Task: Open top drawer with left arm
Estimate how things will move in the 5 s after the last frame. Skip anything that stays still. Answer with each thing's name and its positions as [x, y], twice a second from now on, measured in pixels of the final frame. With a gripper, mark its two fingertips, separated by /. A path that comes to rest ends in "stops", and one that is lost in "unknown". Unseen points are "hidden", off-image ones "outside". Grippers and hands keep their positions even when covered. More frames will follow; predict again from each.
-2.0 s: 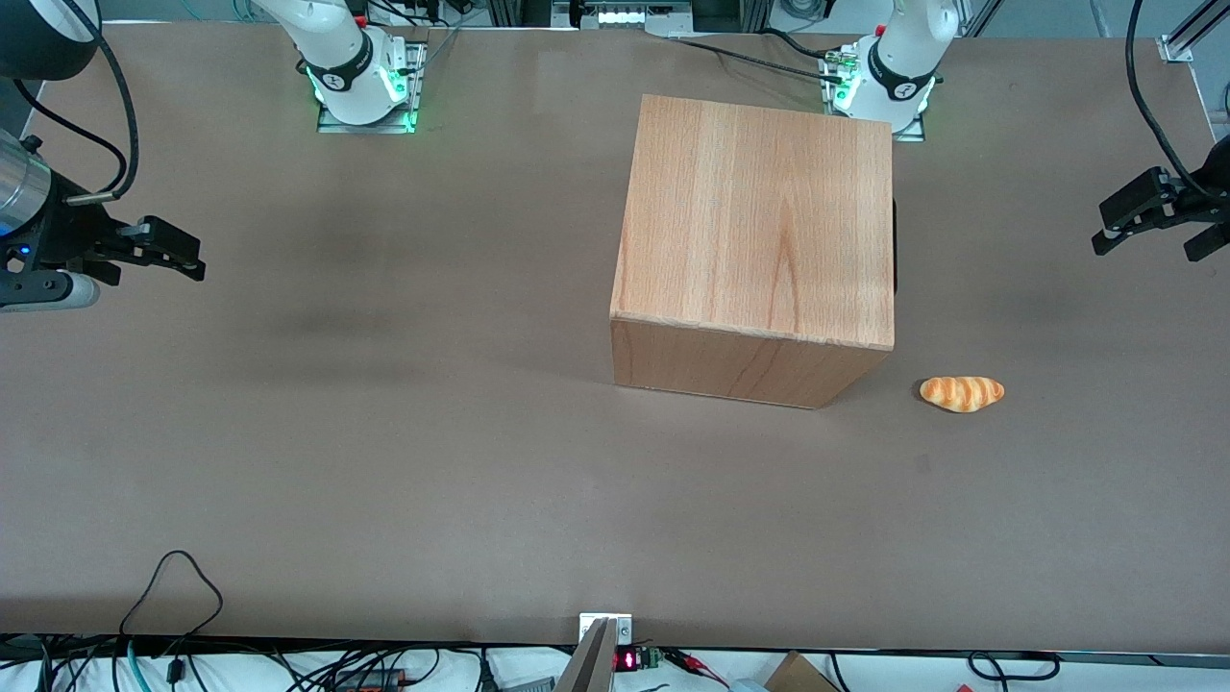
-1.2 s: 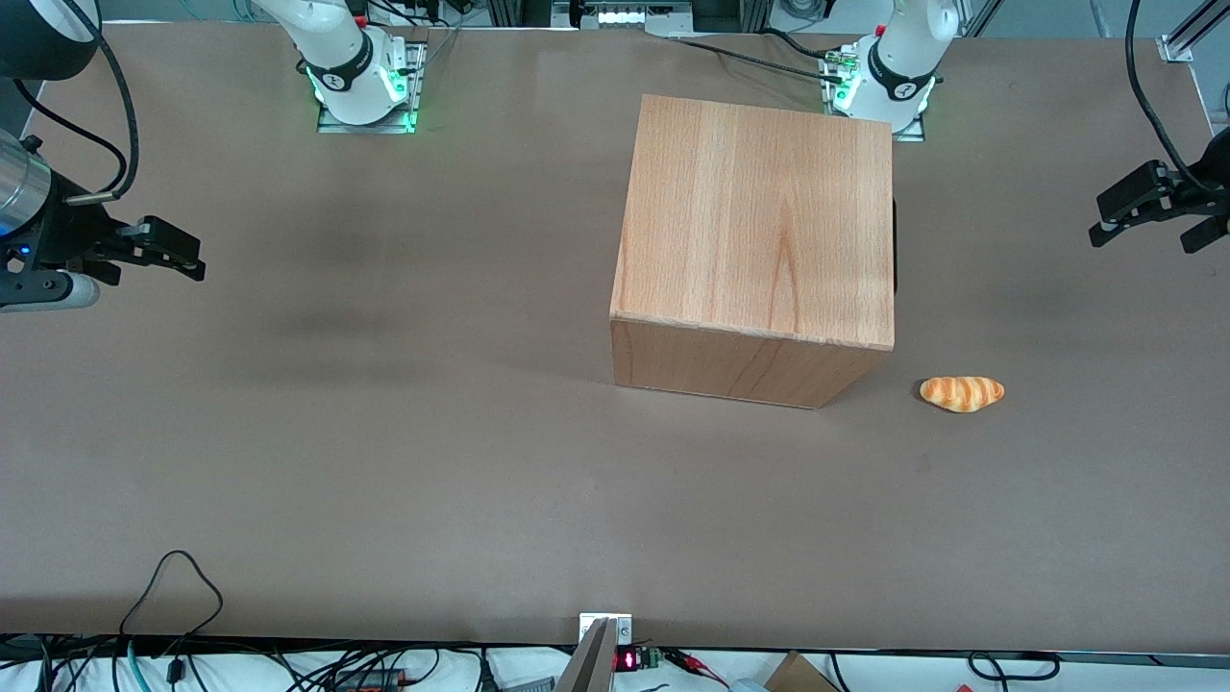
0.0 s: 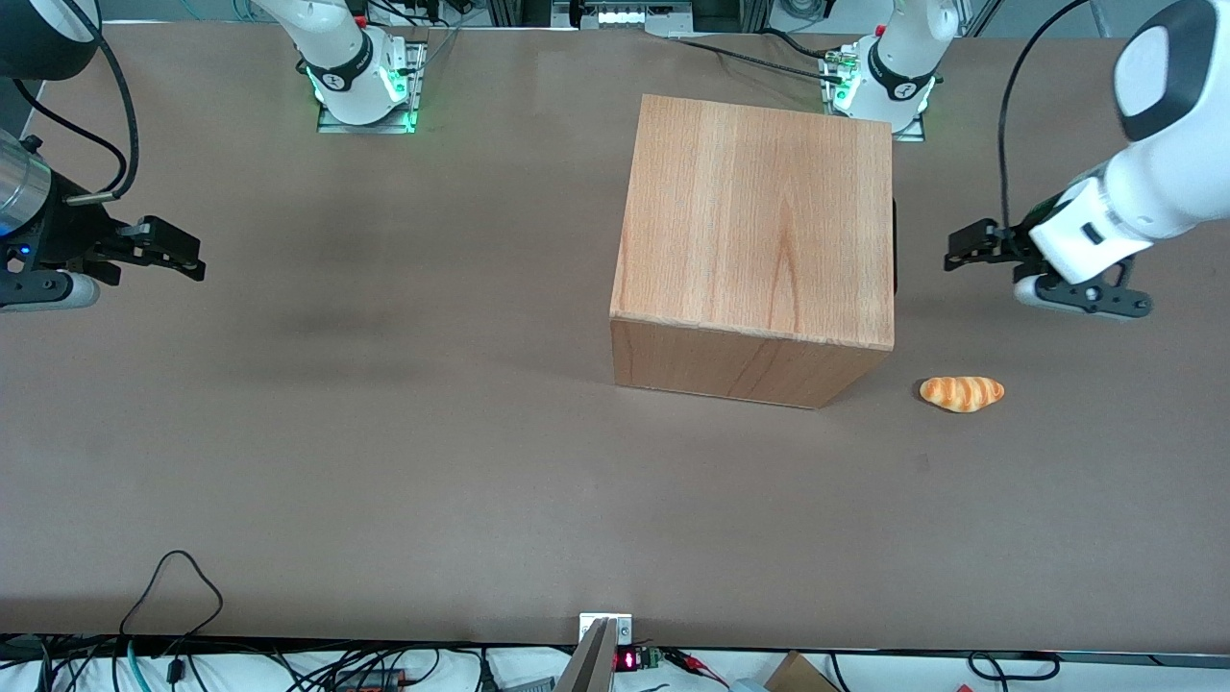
wooden drawer with black handle: [780, 254] [780, 254] [780, 254] [780, 254] [780, 254] [780, 254] [780, 254] [780, 254] [786, 254] [810, 256] [835, 259]
right gripper: [946, 263]/[949, 240] [913, 265]/[917, 244] [896, 261]/[901, 242] [889, 258]/[893, 240] [889, 257]/[892, 240] [889, 256]/[893, 240] [890, 256]/[894, 242] [890, 256]/[894, 244] [895, 258]/[898, 246] [915, 262]/[919, 251] [939, 267]/[943, 256]

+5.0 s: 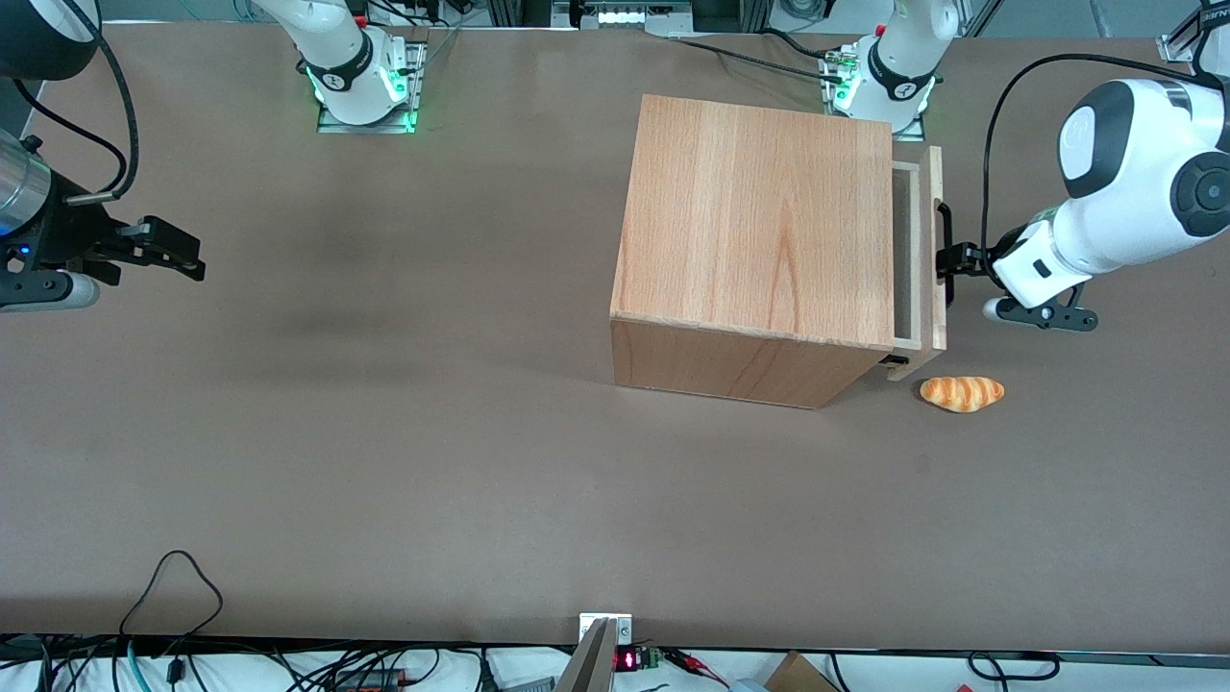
wooden drawer with black handle: [834, 259] [854, 260] [873, 263] [886, 263] [907, 265] [921, 267] [929, 267] [938, 269] stops
right gripper: [938, 267]/[942, 256] [958, 270]/[962, 258] [978, 272]/[982, 261] [992, 275]/[996, 263] [1015, 279]/[1019, 267] [1028, 281]/[1032, 269] [1036, 281]/[1040, 269] [1050, 290]/[1053, 279] [1058, 296]/[1060, 280] [1089, 287]/[1094, 266] [1118, 278]/[1126, 251]

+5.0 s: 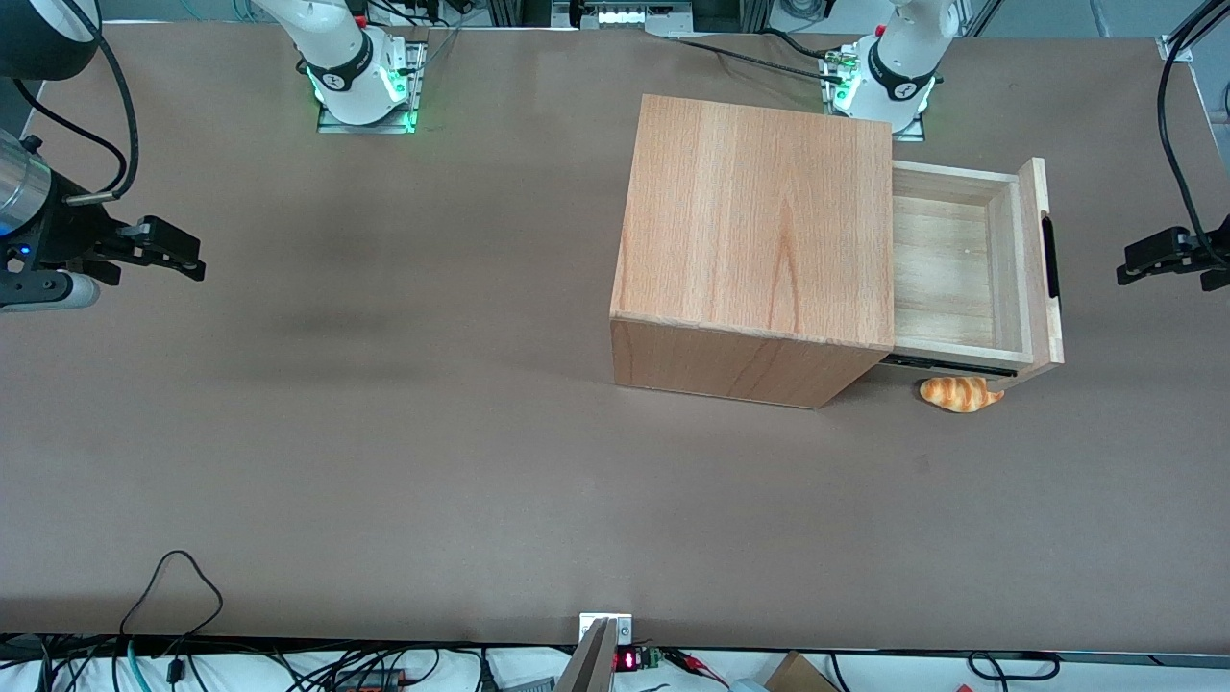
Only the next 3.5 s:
right gripper: [1119, 279]/[1126, 252] [1116, 263]/[1122, 234] [1093, 246]/[1099, 215] [1085, 233]/[1089, 199] [1091, 226]/[1097, 191] [1096, 219]/[1104, 184] [1101, 215]/[1108, 180] [1106, 212]/[1112, 176]

